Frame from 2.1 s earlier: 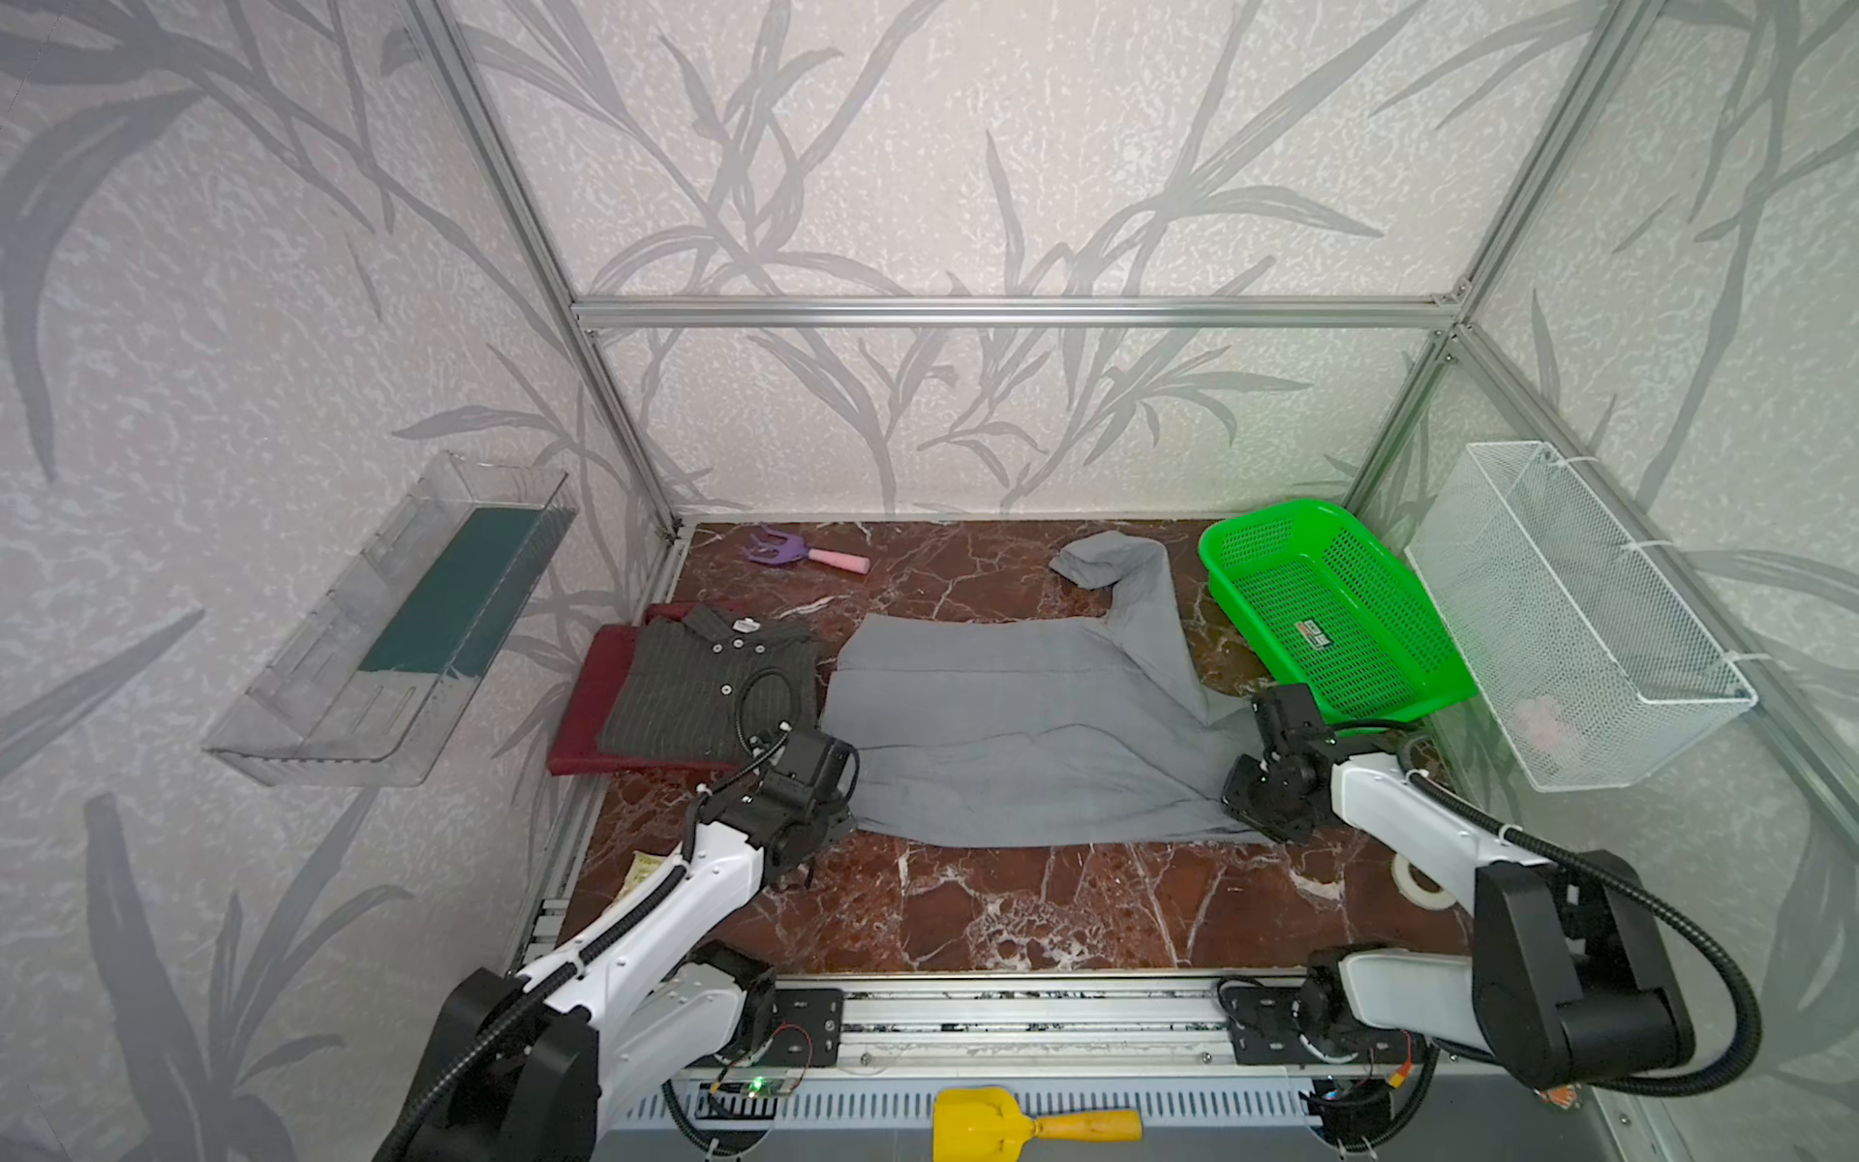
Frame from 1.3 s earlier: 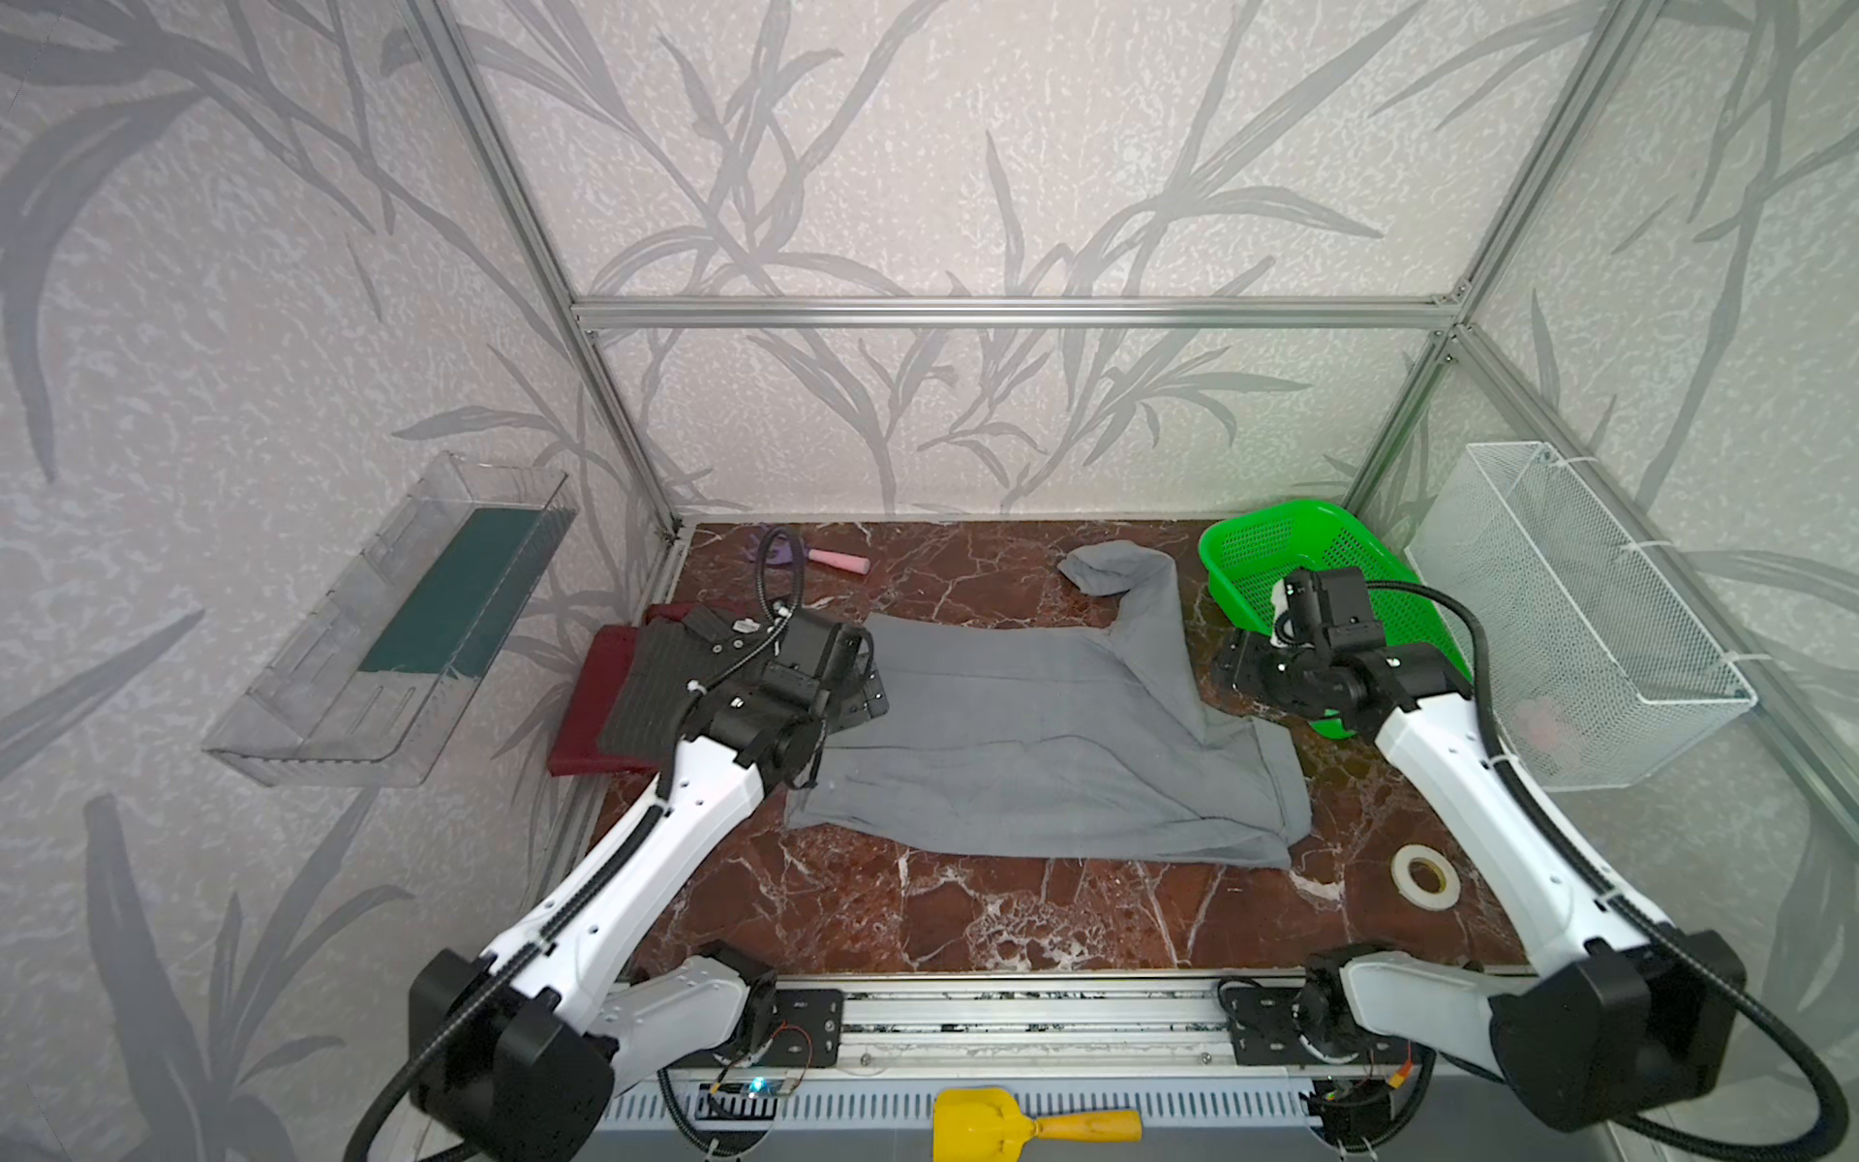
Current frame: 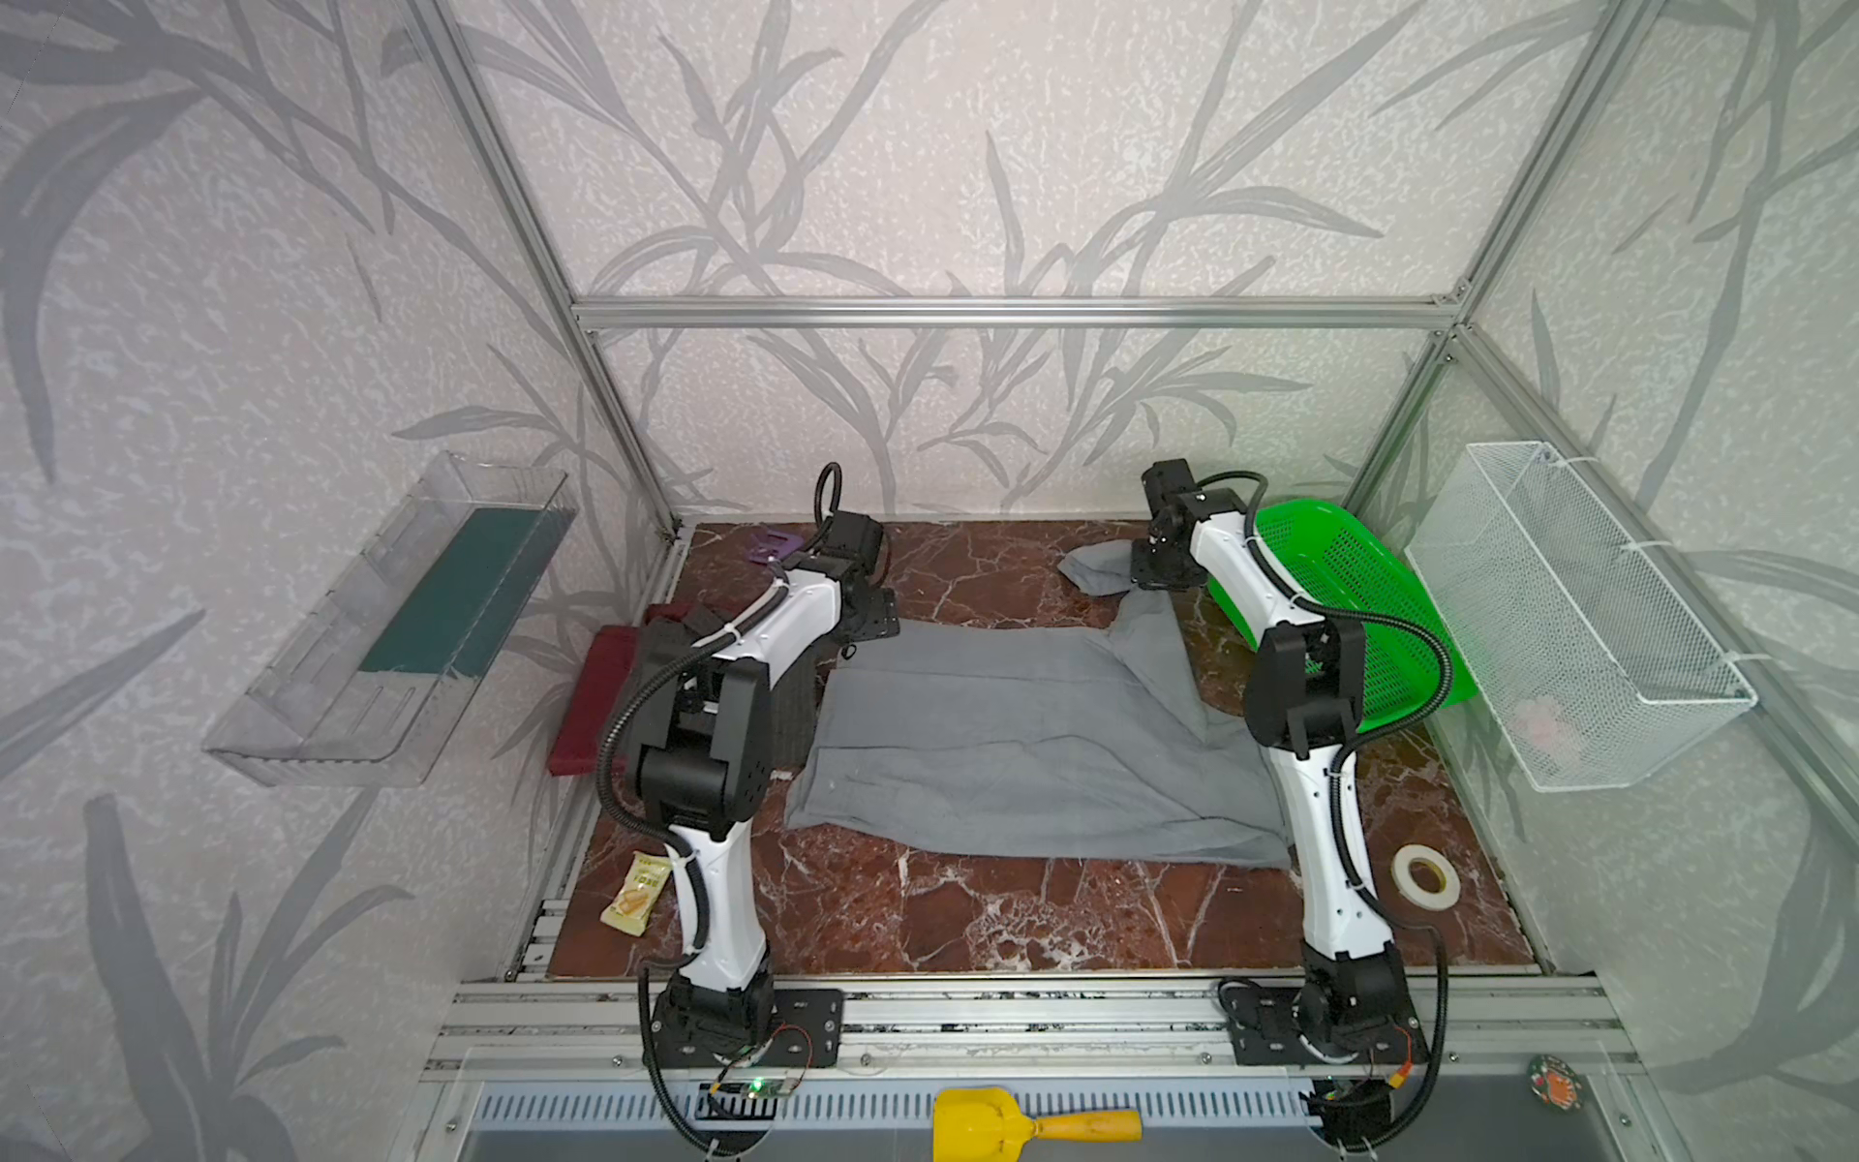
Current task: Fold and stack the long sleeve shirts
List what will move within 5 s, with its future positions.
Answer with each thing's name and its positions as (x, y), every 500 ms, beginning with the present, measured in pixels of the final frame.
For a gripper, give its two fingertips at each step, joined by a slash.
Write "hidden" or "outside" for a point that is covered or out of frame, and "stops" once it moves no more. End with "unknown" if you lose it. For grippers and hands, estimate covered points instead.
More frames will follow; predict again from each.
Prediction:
left gripper: (863, 622)/(886, 627) (869, 620)/(886, 626) (874, 617)/(886, 623) (886, 615)/(895, 620) (909, 614)/(918, 617) (918, 614)/(927, 617) (918, 616)/(927, 619) (918, 618)/(927, 621) (908, 626)/(917, 631) (892, 638)/(900, 646) (885, 651)/(895, 658)
right gripper: (1139, 581)/(1156, 578) (1142, 604)/(1149, 598) (1142, 651)/(1146, 642) (1142, 680)/(1144, 669) (1142, 682)/(1144, 670) (1145, 683)/(1148, 671) (1147, 683)/(1150, 671) (1149, 683)/(1152, 671) (1156, 694)/(1159, 683) (1166, 713)/(1168, 702) (1168, 755)/(1170, 741)

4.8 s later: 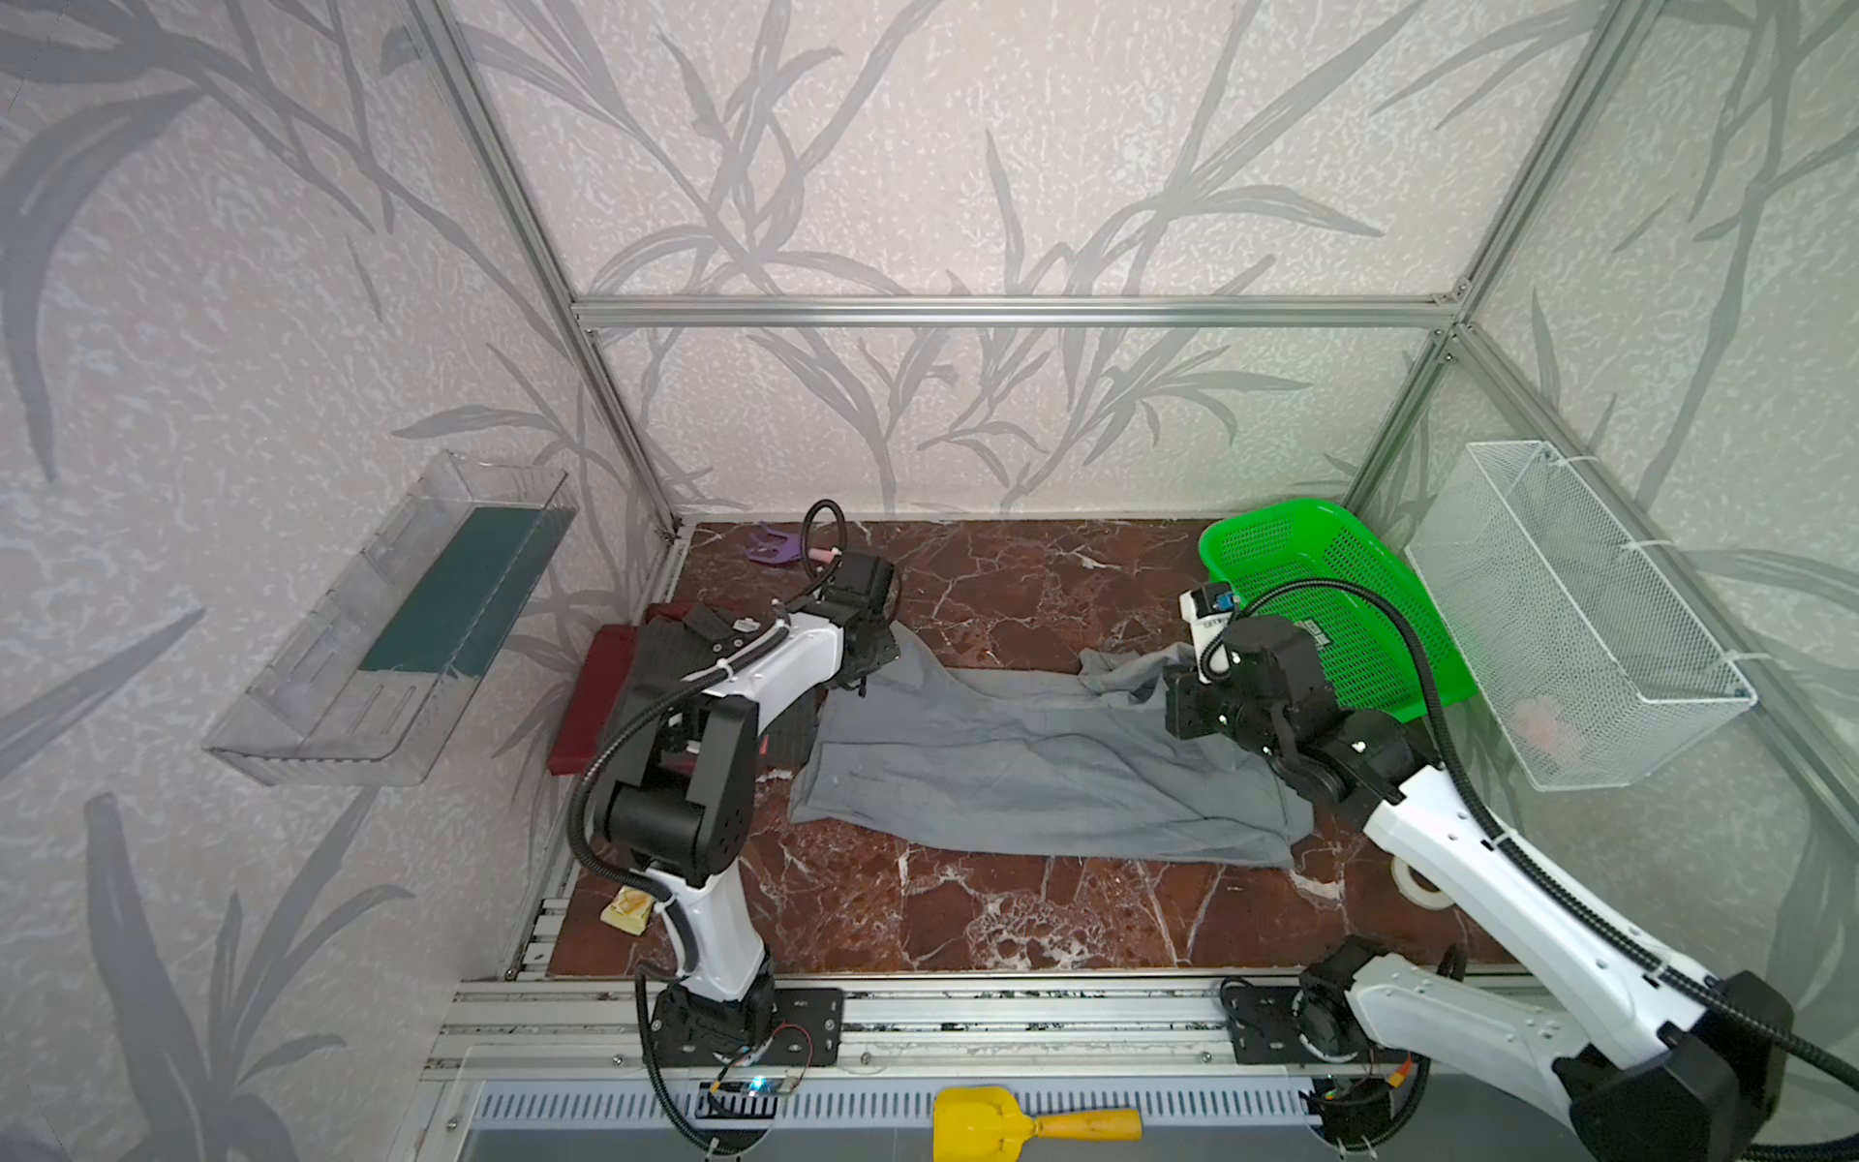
left gripper: (883, 645)/(892, 654) (889, 658)/(901, 664) (906, 667)/(923, 674) (904, 660)/(917, 679) (888, 676)/(894, 715) (872, 684)/(877, 725) (860, 691)/(863, 732) (867, 693)/(867, 740) (877, 692)/(871, 751) (933, 701)/(897, 767) (1003, 707)/(1006, 771)
right gripper: (1171, 723)/(1173, 712) (1165, 782)/(1168, 767) (1162, 791)/(1163, 773) (1145, 826)/(1130, 787) (1138, 701)/(1134, 671) (1124, 675)/(1127, 658) (1114, 647)/(1122, 641) (1149, 661)/(1155, 654) (1181, 704)/(1184, 695) (1128, 752)/(1131, 743) (1083, 764)/(1086, 756)

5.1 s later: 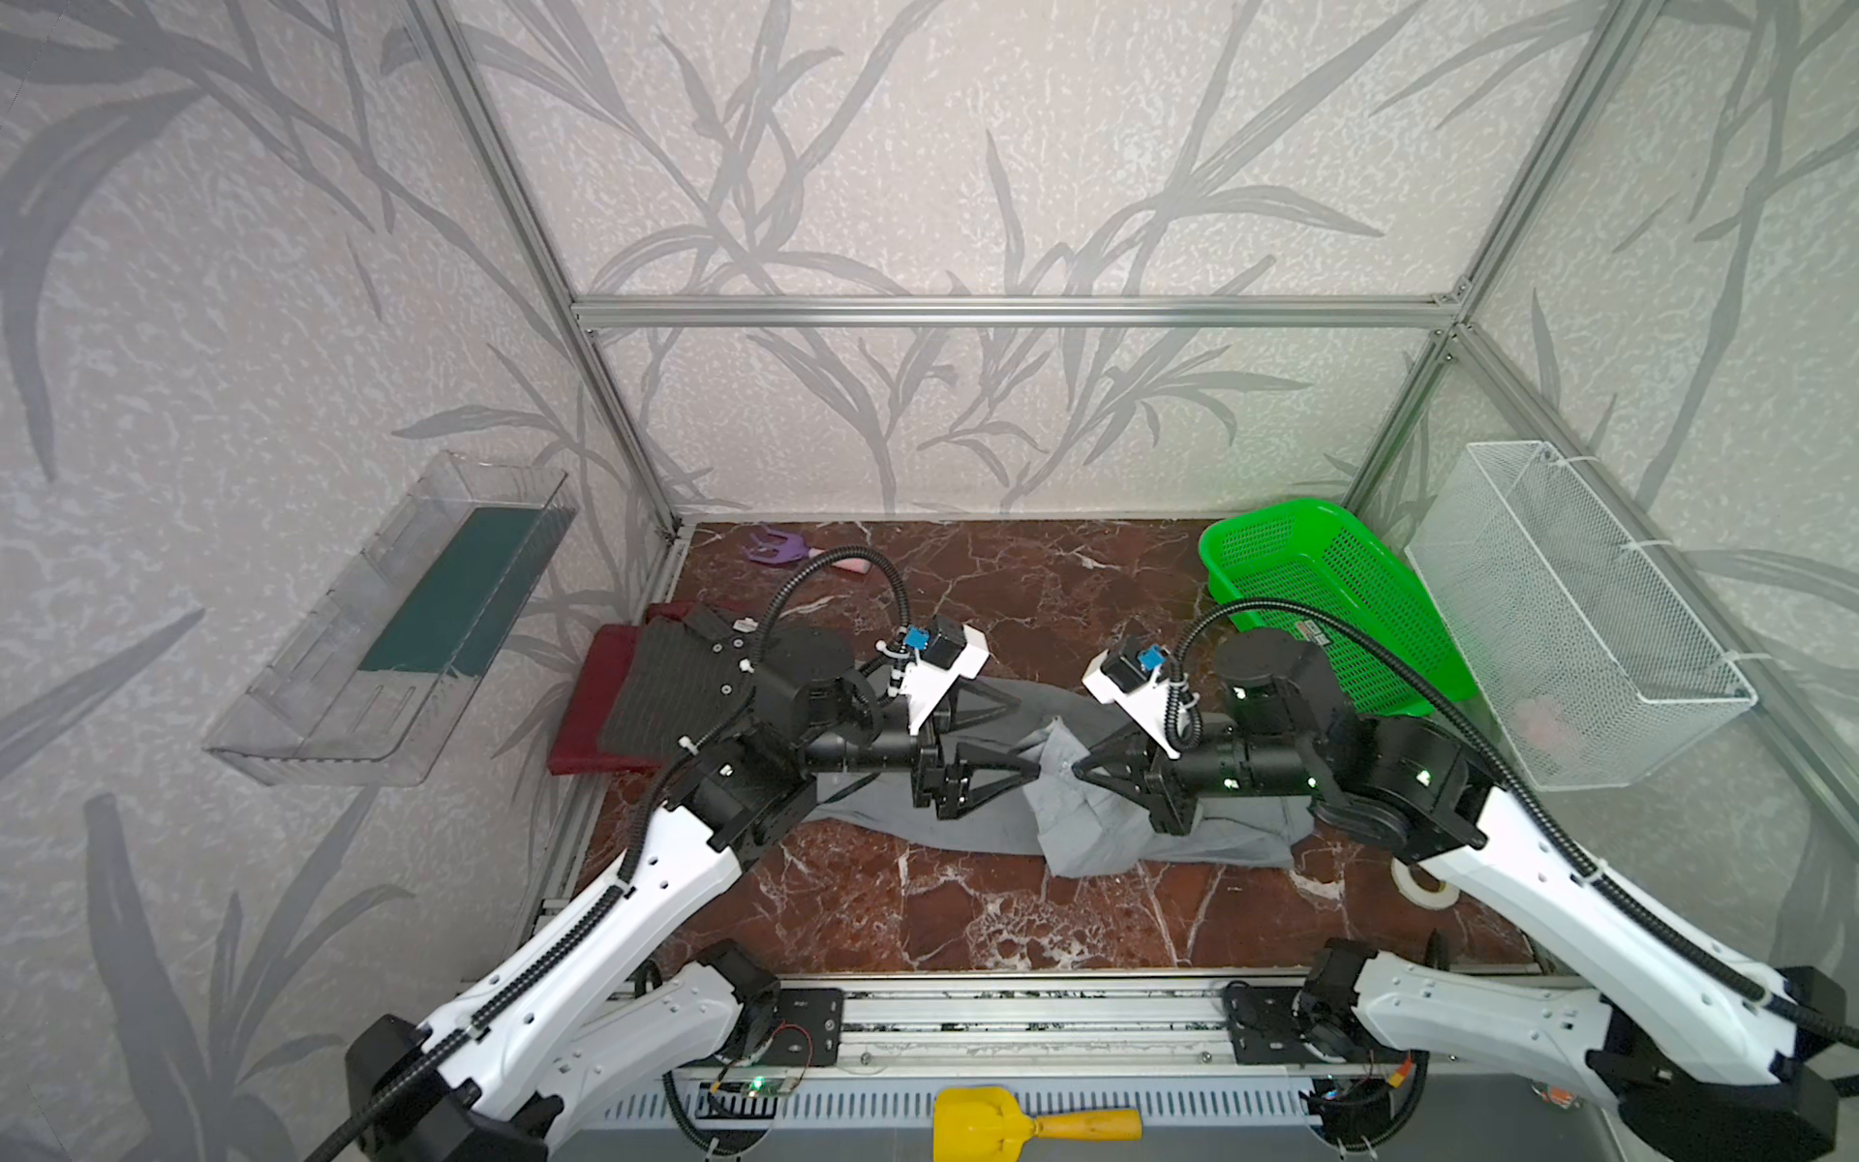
left gripper: (1019, 706)/(1040, 770) (1040, 755)/(1060, 796) (1051, 749)/(1060, 761) (1016, 657)/(1019, 666) (970, 593)/(973, 604) (944, 610)/(947, 622) (910, 637)/(916, 648) (882, 685)/(888, 697) (862, 731)/(868, 743) (853, 736)/(863, 753) (851, 684)/(865, 711)
right gripper: (1075, 770)/(1078, 761) (1057, 787)/(1060, 779) (1060, 779)/(1075, 752) (1199, 721)/(1184, 684) (1191, 747)/(1182, 720) (1200, 735)/(1191, 712) (1200, 735)/(1191, 712) (1203, 738)/(1194, 717) (1221, 741)/(1212, 722) (1239, 739)/(1231, 721) (1235, 733)/(1227, 711)

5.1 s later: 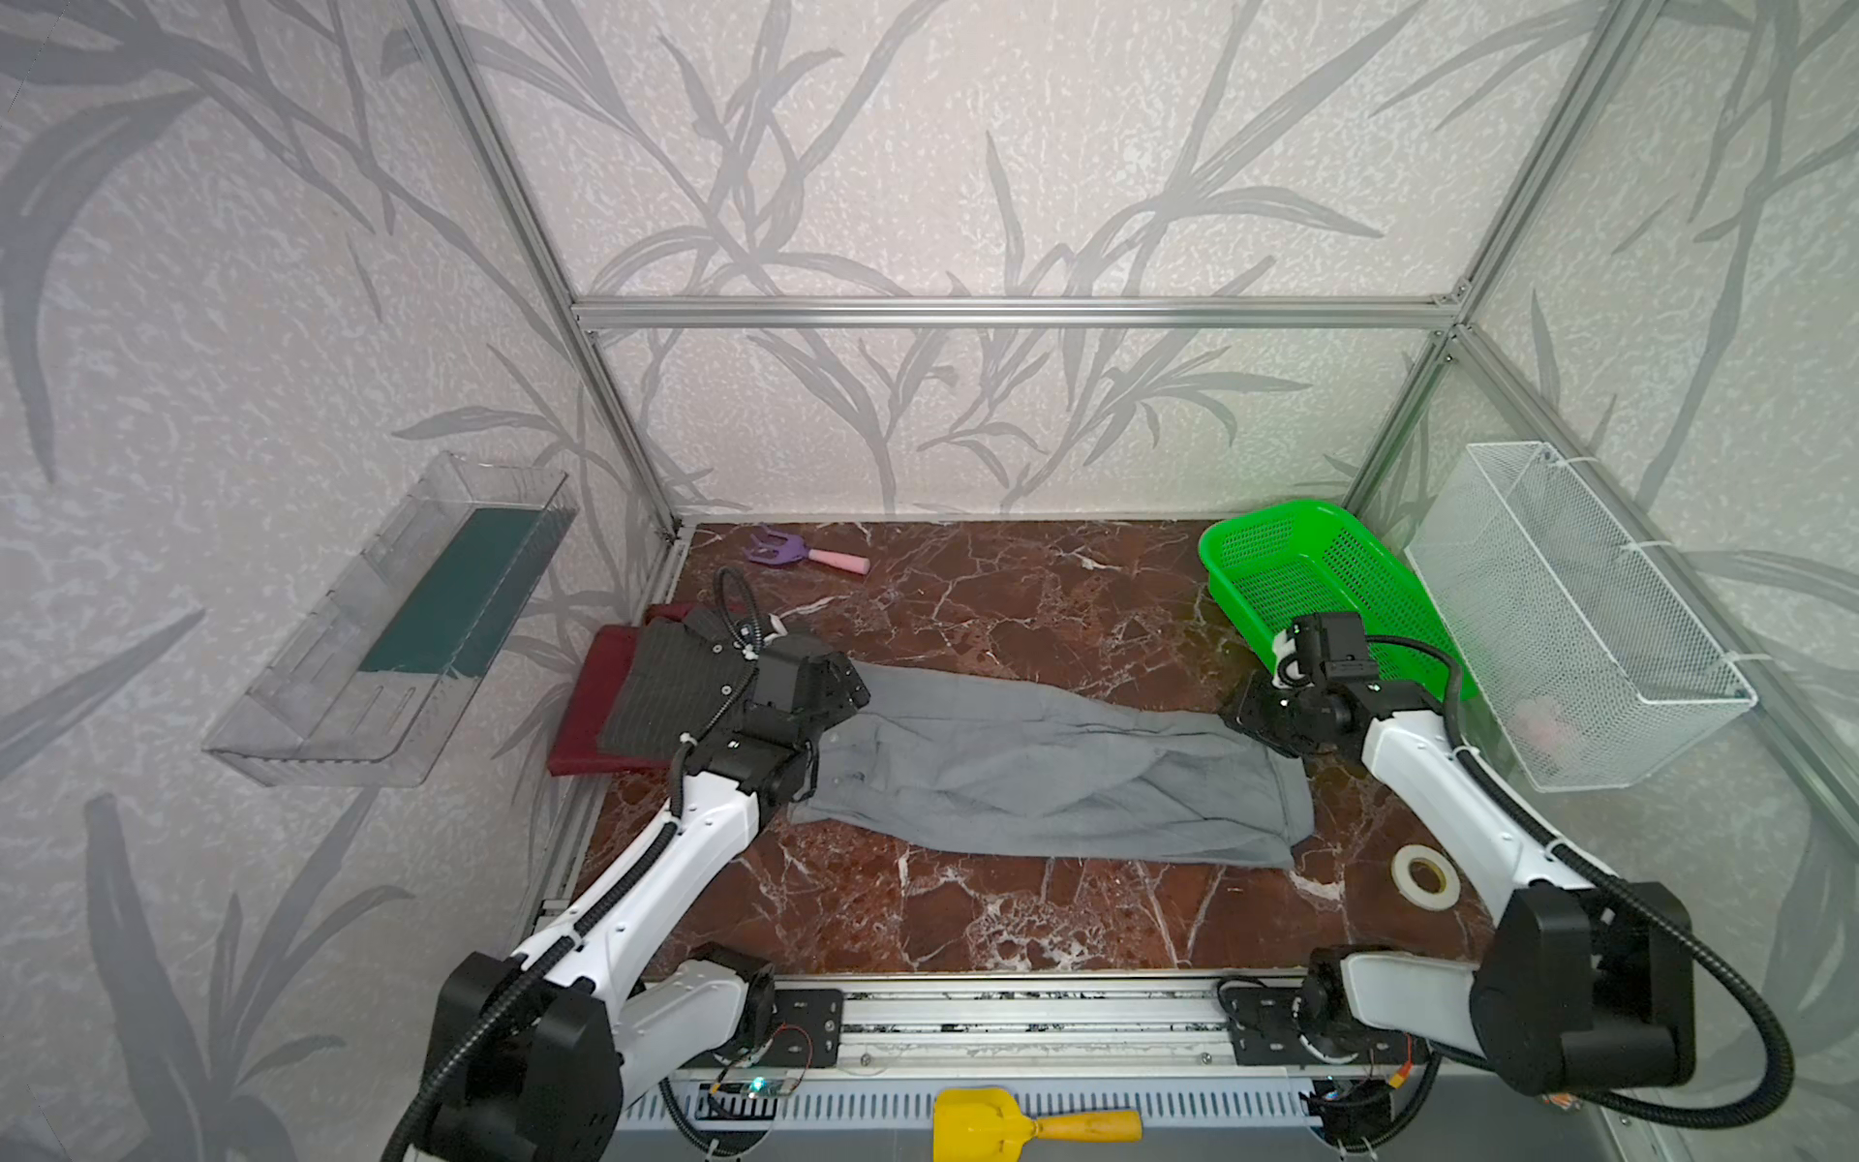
left gripper: (851, 674)/(866, 703) (895, 715)/(907, 749) (906, 741)/(915, 761) (927, 796)/(935, 816) (947, 898)/(941, 918) (913, 817)/(919, 842) (886, 756)/(900, 785) (885, 777)/(896, 806) (883, 797)/(893, 826) (892, 812)/(899, 835) (925, 842)/(929, 863)
right gripper: (1235, 732)/(1226, 709) (1201, 754)/(1187, 733) (1200, 747)/(1191, 735) (1162, 680)/(1156, 668) (1101, 636)/(1095, 625) (1077, 707)/(1066, 689) (1067, 765)/(1053, 741) (1116, 768)/(1104, 742) (1165, 771)/(1156, 743) (1155, 740)/(1147, 719) (1099, 665)/(1092, 651)

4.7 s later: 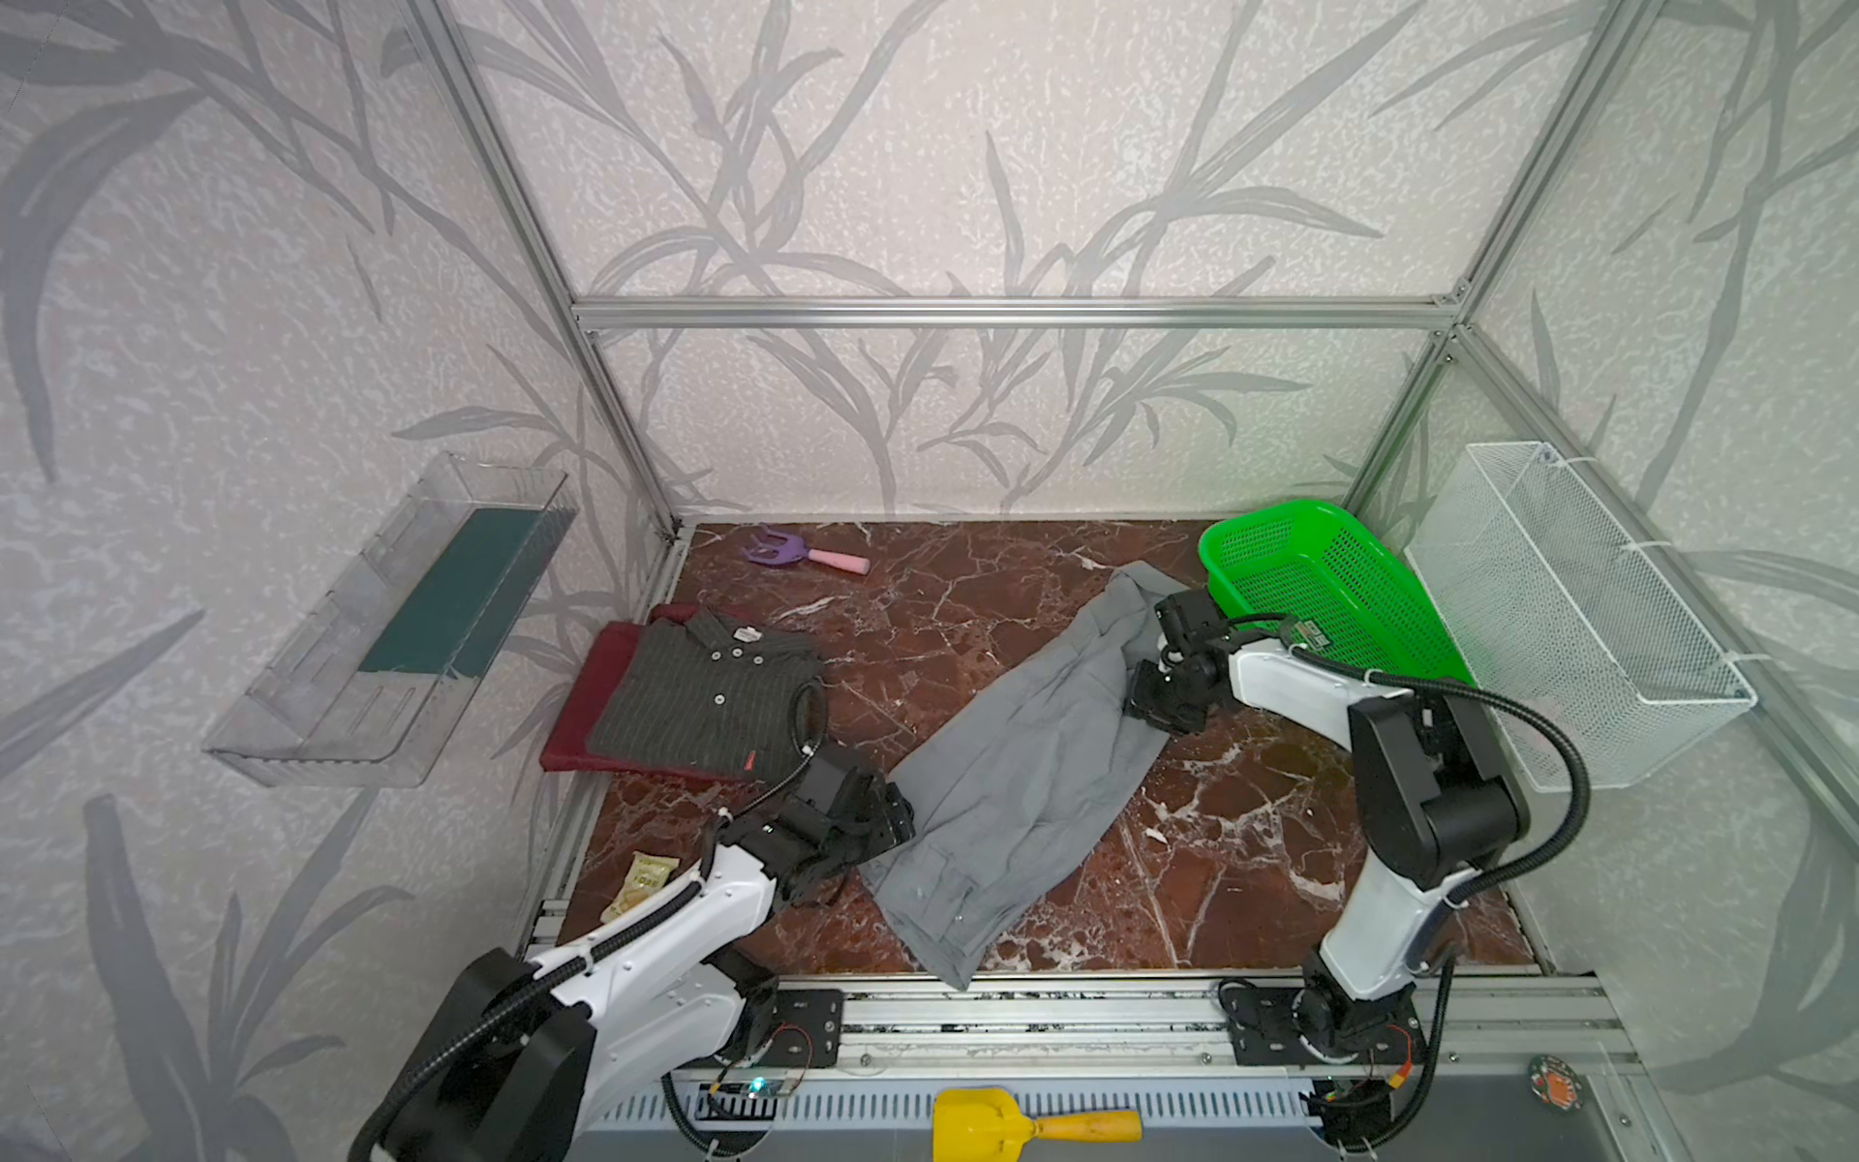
grey long sleeve shirt: (1028, 770) (1028, 741) stops
left gripper: (898, 816)/(903, 837) (944, 860)/(947, 880) (990, 880)/(990, 901) (968, 789)/(971, 822) (939, 707)/(945, 741) (913, 644)/(923, 679) (900, 654)/(913, 687) (876, 657)/(891, 695) (871, 659)/(886, 697) (891, 631)/(904, 668) (932, 561)/(941, 596)
right gripper: (1136, 718)/(1127, 703) (1075, 630)/(1069, 616) (1054, 601)/(1051, 584) (1047, 697)/(1038, 670) (1035, 807)/(1020, 779) (1024, 895)/(1003, 865) (1018, 894)/(995, 862) (1012, 890)/(989, 857) (1002, 883)/(982, 842) (997, 871)/(976, 836) (985, 813)/(967, 776)

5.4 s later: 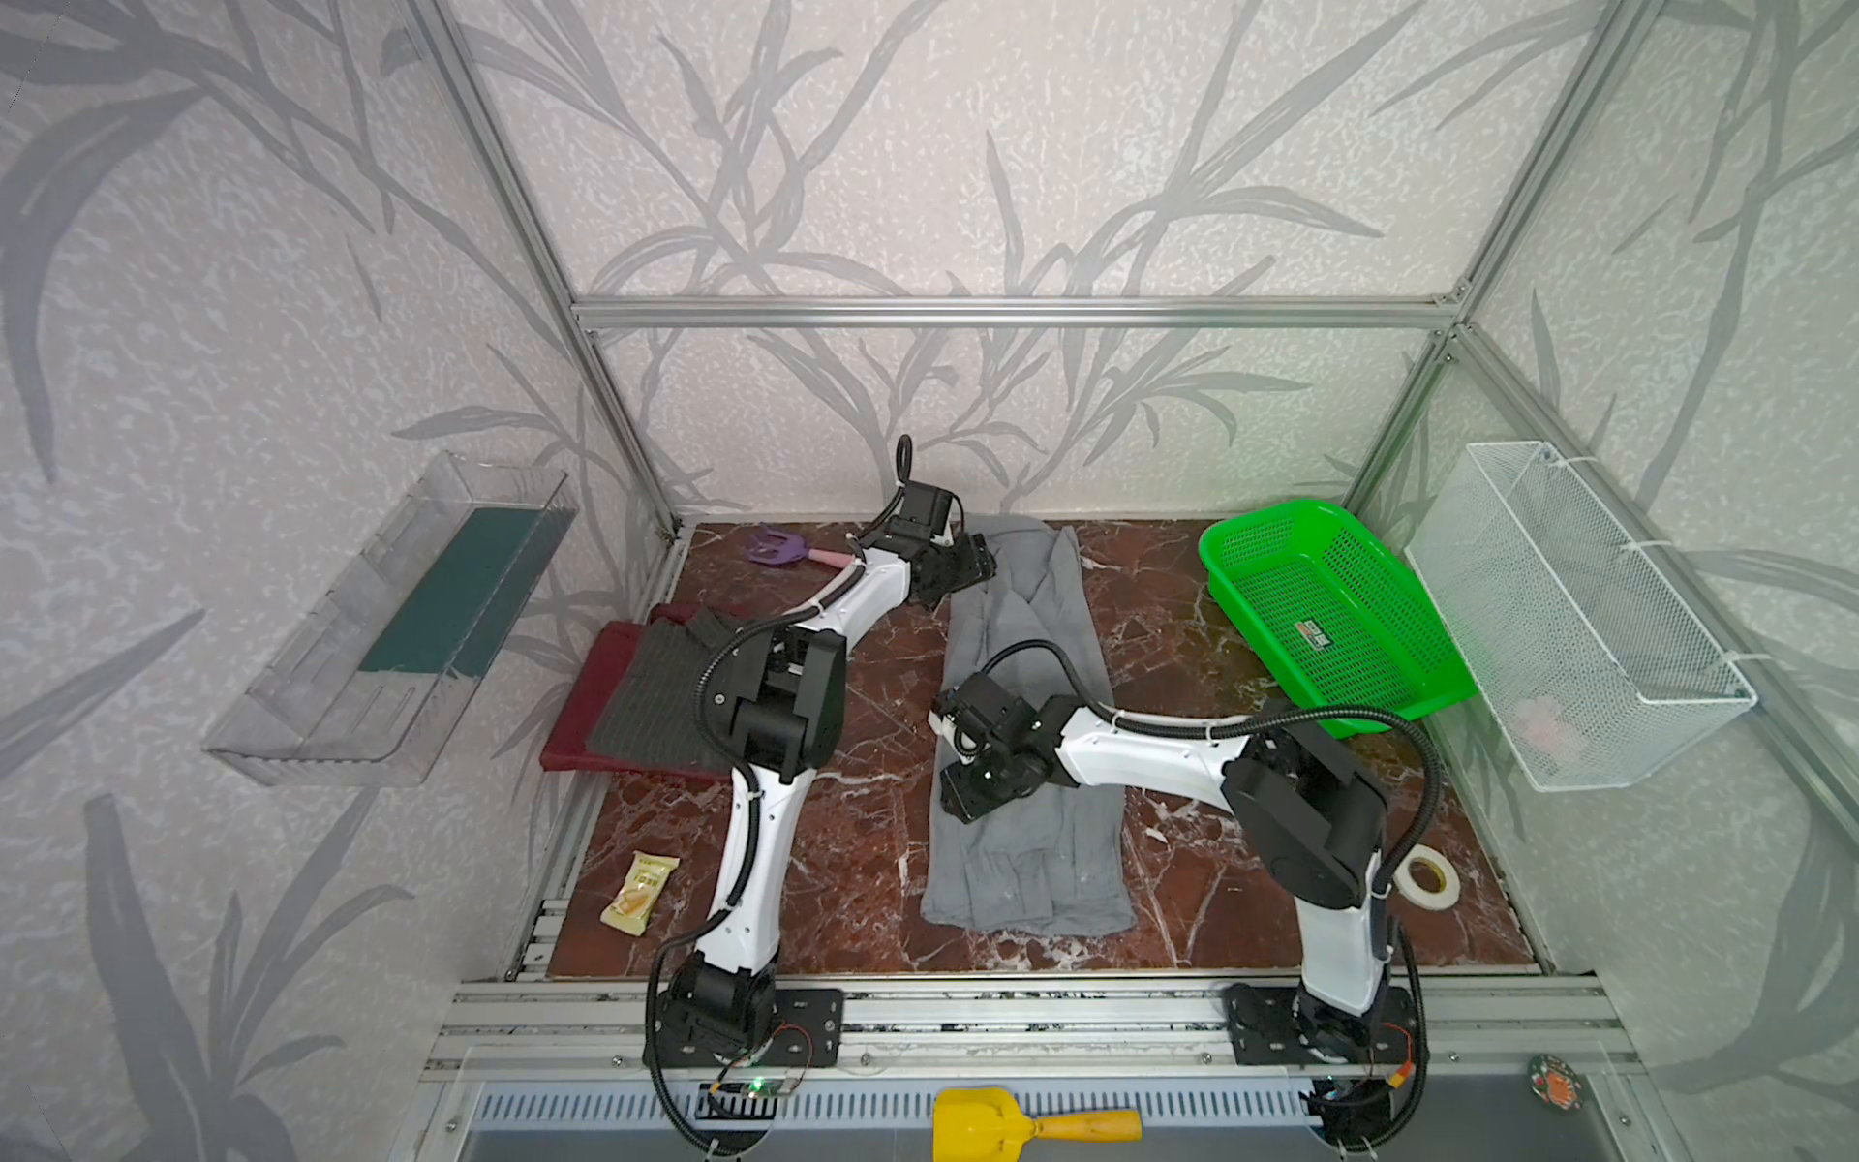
grey long sleeve shirt: (1025, 735) (1028, 755) (1034, 776) stops
left gripper: (985, 546)/(988, 575) (996, 559)/(999, 576) (988, 561)/(990, 578) (983, 561)/(986, 581) (980, 579)/(983, 597) (979, 571)/(983, 591) (963, 556)/(972, 591) (956, 627)/(967, 663) (964, 689)/(971, 725) (961, 772)/(964, 811) (961, 854)/(959, 898)
right gripper: (959, 816)/(947, 790) (962, 854)/(954, 840) (979, 898)/(970, 883) (1020, 803)/(1002, 779) (1043, 778)/(1029, 760) (1064, 753)/(1054, 740) (1064, 705)/(1052, 687) (1049, 616)/(1038, 593) (1048, 592)/(1040, 577) (1084, 673)/(1070, 653) (1142, 773)/(1118, 738)

